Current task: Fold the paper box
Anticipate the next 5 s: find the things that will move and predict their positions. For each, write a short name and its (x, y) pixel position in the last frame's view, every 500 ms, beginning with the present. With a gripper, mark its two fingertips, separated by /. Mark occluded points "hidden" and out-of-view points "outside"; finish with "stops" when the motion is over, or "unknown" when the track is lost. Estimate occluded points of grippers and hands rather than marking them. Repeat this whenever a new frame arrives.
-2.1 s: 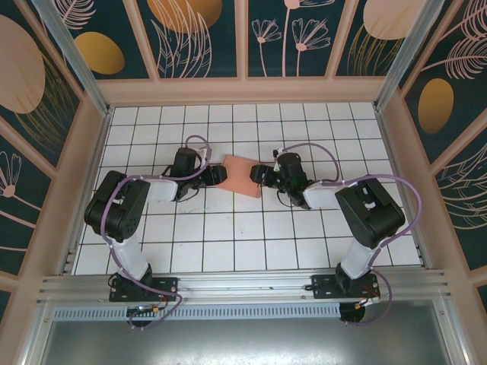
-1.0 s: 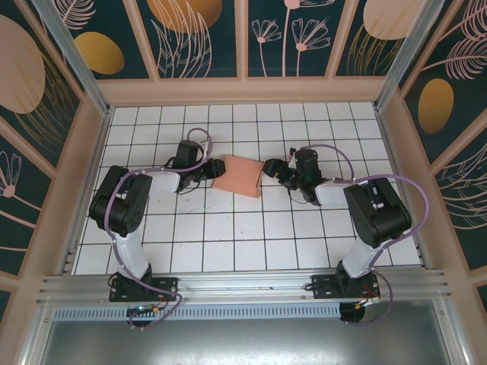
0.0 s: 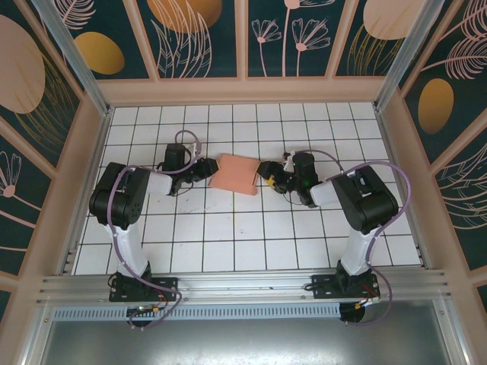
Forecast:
salmon pink paper box: (235, 174) (233, 174) (232, 173) (230, 173) (236, 164) (243, 156) (248, 154) (247, 157) (245, 161) stops
robot's left gripper: (215, 168)/(218, 166) (214, 168)/(217, 166) (211, 168)/(214, 166) (210, 168)/(213, 165) (205, 169)/(213, 163) (198, 149)/(220, 160) (210, 153)/(229, 173) (215, 156)/(226, 171) (217, 154)/(225, 168) (221, 157)/(228, 171) (222, 159)/(227, 169)
robot's right gripper: (257, 169)/(265, 178) (251, 167)/(258, 177) (247, 165)/(255, 177) (245, 165)/(251, 175) (247, 165)/(250, 172) (258, 154)/(261, 161) (267, 151)/(270, 157) (268, 153)/(269, 161) (265, 159)/(266, 167) (266, 157)/(267, 165) (264, 162)/(265, 170)

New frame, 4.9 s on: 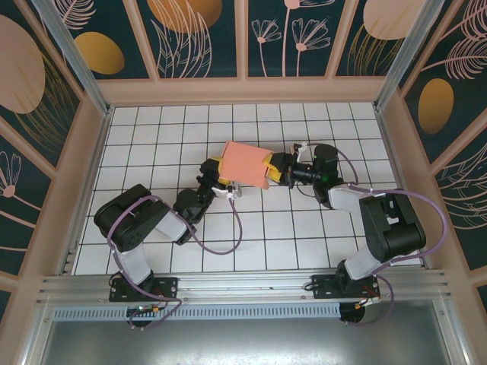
salmon pink paper box: (246, 164) (247, 165) (247, 165) (248, 173) (243, 183) (243, 188) (243, 188) (244, 186) (244, 183) stops
robot's left gripper: (222, 159)/(227, 169) (223, 161)/(226, 167) (222, 161)/(226, 167) (223, 168)/(227, 177) (222, 181)/(225, 190) (220, 190)/(223, 199) (222, 189)/(225, 198) (223, 188)/(226, 197) (223, 187)/(228, 196) stops
robot's right gripper: (264, 162)/(265, 169) (264, 162)/(265, 170) (265, 160)/(267, 172) (282, 148)/(290, 157) (271, 163)/(288, 158) (262, 181)/(271, 173) (262, 180)/(266, 177) (264, 176)/(264, 176) (264, 169)/(264, 169) (267, 167)/(267, 167) (267, 166)/(267, 166)

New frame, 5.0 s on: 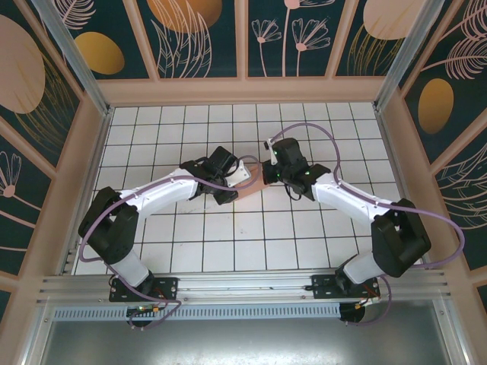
robot's left gripper: (226, 186)/(231, 194) (228, 185)/(233, 193) (223, 180)/(235, 195) (209, 163)/(234, 178) (215, 170)/(226, 174) (223, 173)/(225, 174) (226, 172)/(226, 172) (228, 168)/(228, 168) (228, 167)/(228, 167) (229, 171)/(229, 171) (232, 171)/(232, 171)
robot's right gripper: (267, 166)/(267, 166) (269, 167)/(269, 167) (271, 169)/(271, 169) (271, 169)/(271, 169) (271, 169)/(272, 169) (271, 168)/(271, 168) (272, 168)/(272, 168) (273, 167)/(273, 167) (272, 166)/(272, 166) (272, 167)/(272, 167) (264, 169)/(281, 164)

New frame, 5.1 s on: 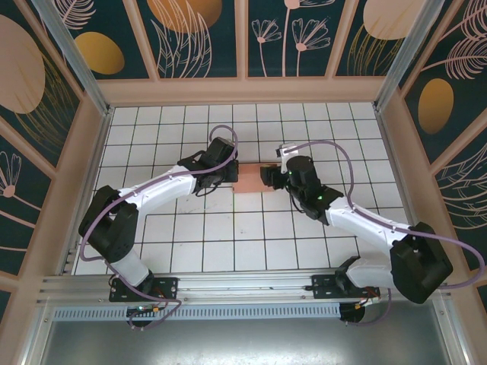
robot's left gripper: (232, 171)/(232, 171) (233, 172)/(233, 172) (233, 172)/(235, 172) (224, 177)/(233, 178) (222, 174)/(242, 177) (226, 173)/(238, 172) (231, 178)/(240, 176) (235, 176)/(240, 175) (238, 173)/(239, 173) stops
robot's right gripper: (265, 166)/(282, 162) (270, 157)/(280, 158) (273, 163)/(280, 164) (274, 164)/(281, 166) (273, 164)/(281, 165) (273, 164)/(281, 165) (272, 166)/(283, 168) (278, 168)/(283, 170) (279, 167)/(284, 169) (267, 162)/(281, 165) (276, 162)/(281, 164)

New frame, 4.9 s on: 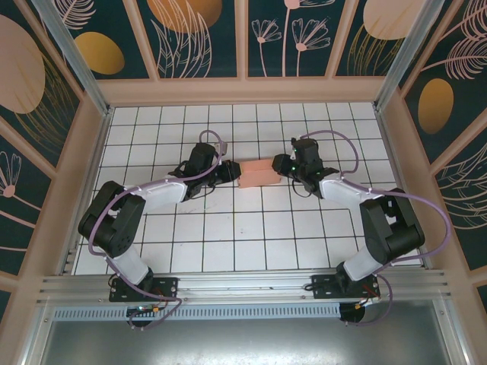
salmon pink paper box: (259, 173) (262, 174) (263, 174) (263, 175) (264, 178) (262, 184) (252, 175) (253, 182) (254, 188) stops
robot's left gripper: (238, 172)/(240, 171) (232, 173)/(247, 170) (233, 145)/(254, 157) (268, 152)/(276, 170) (271, 167)/(275, 181) (267, 175)/(270, 188) (251, 158)/(256, 173) (262, 158)/(269, 182) (228, 144)/(249, 163) (137, 163)/(166, 162) (129, 170)/(156, 165)
robot's right gripper: (276, 162)/(281, 164) (273, 160)/(286, 164) (286, 154)/(301, 159) (306, 162)/(320, 169) (309, 165)/(323, 173) (309, 167)/(322, 174) (308, 167)/(321, 174) (308, 167)/(321, 175) (305, 159)/(325, 168) (330, 156)/(355, 165) (333, 165)/(357, 171)

